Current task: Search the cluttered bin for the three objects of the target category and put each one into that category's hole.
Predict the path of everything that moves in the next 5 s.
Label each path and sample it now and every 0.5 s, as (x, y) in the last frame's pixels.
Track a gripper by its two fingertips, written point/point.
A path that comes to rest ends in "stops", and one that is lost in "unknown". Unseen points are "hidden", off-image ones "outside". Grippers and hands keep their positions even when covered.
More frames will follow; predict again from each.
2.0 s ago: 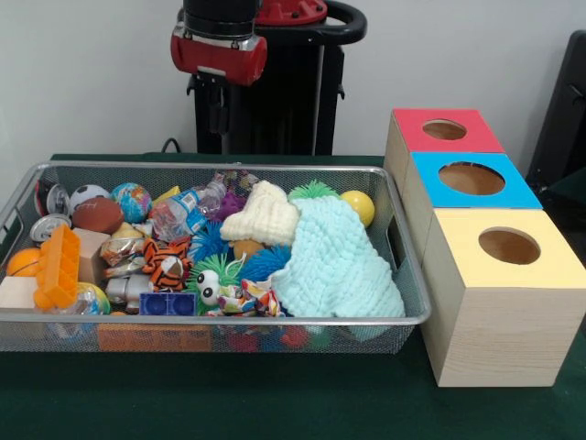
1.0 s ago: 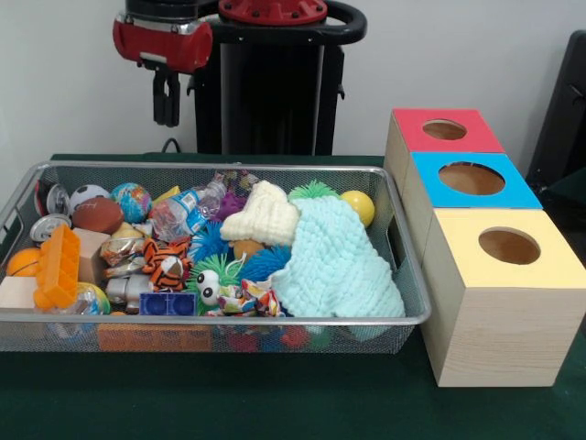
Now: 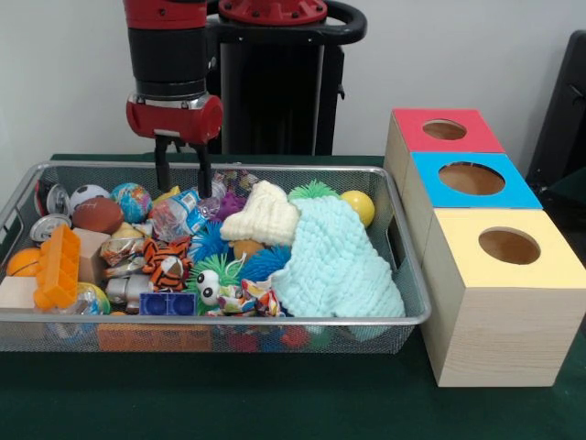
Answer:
crushed clear plastic bottle with blue label: (186, 211) (186, 211) (186, 211) (186, 211) (189, 213) (191, 216) (190, 217) (194, 215) (202, 176) (220, 131) (279, 96)
gripper: (196, 193)/(166, 189) (201, 196)/(170, 192) (204, 195)/(173, 192) (197, 194)/(166, 191) (193, 214)/(163, 212) (198, 227)/(168, 225) (189, 226)/(181, 225) (190, 225)/(188, 225) (197, 186)/(195, 186) (201, 134)/(199, 134) (276, 101)/(274, 101)

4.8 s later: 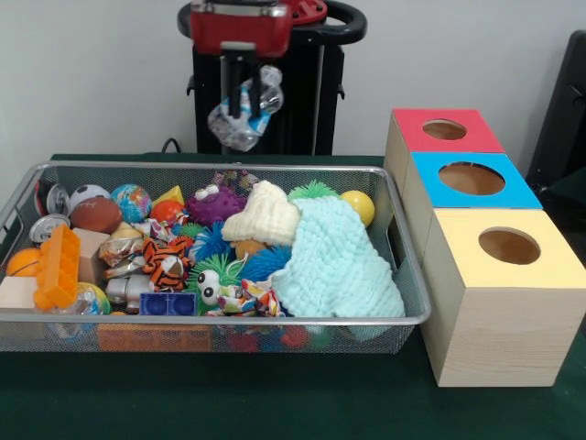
crushed clear plastic bottle with blue label: (244, 111) (331, 74) (393, 59) (416, 80) (428, 102) (426, 109) (461, 108) (464, 124) (465, 140) (471, 153) (474, 157)
gripper: (230, 119)/(227, 119) (336, 74)/(334, 74) (388, 53)/(385, 53) (415, 79)/(413, 79) (428, 100)/(426, 100) (423, 108)/(421, 108) (454, 108)/(452, 107) (470, 117)/(468, 117) (458, 138)/(456, 138) (470, 153)/(467, 152) (475, 153)/(472, 153)

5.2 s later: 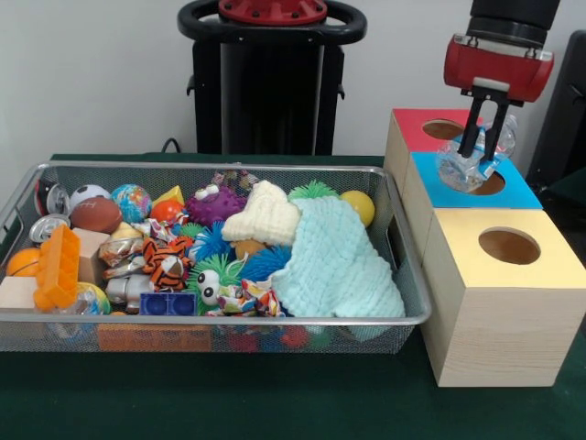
crushed clear plastic bottle with blue label: (473, 157) (462, 159) (461, 157) (481, 153) (490, 152) (480, 153) (466, 151) (470, 154) (477, 161) (484, 167) (483, 168)
gripper: (471, 153)/(469, 153) (461, 156)/(459, 155) (457, 155)/(455, 154) (477, 151)/(475, 151) (491, 150)/(489, 149) (480, 152)/(478, 151) (480, 157)/(447, 149) (484, 157)/(449, 149) (488, 154)/(453, 147) (509, 57)/(473, 51) outside

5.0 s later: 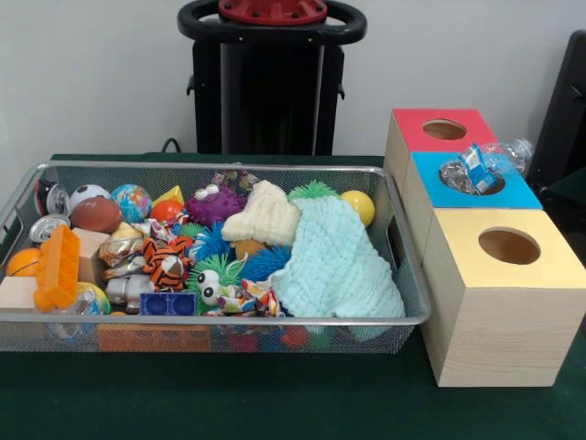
gripper: outside outside outside (530, 42)/(482, 39) (505, 89)/(460, 84) (500, 128)/(455, 123) (494, 164)/(450, 158) (468, 186)/(427, 181) (454, 183)/(415, 178) (433, 173)/(398, 168) (417, 166)/(384, 162)

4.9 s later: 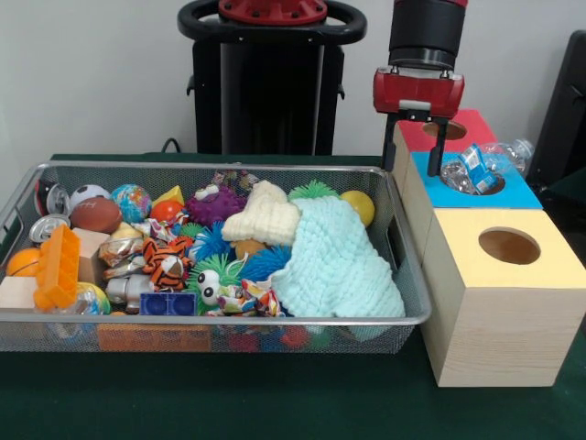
gripper: (424, 171)/(390, 167) (416, 159)/(383, 156) (419, 152)/(386, 148) (417, 154)/(385, 150) (415, 157)/(384, 153) (423, 159)/(391, 154) (444, 163)/(411, 158) (459, 166)/(425, 163) (429, 175)/(394, 172) (343, 205)/(309, 202) (335, 207)/(299, 206)

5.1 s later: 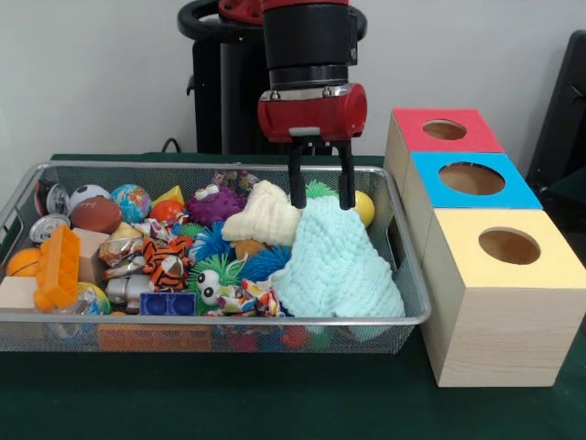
gripper: (338, 203)/(302, 202) (321, 166)/(285, 168) (217, 171)/(186, 172) (258, 231)/(224, 232) (280, 286)/(242, 289) (228, 296)/(192, 299) (189, 282)/(150, 285) (178, 272)/(136, 274) (186, 266)/(144, 267) (172, 256)/(134, 257) (155, 252)/(117, 252)

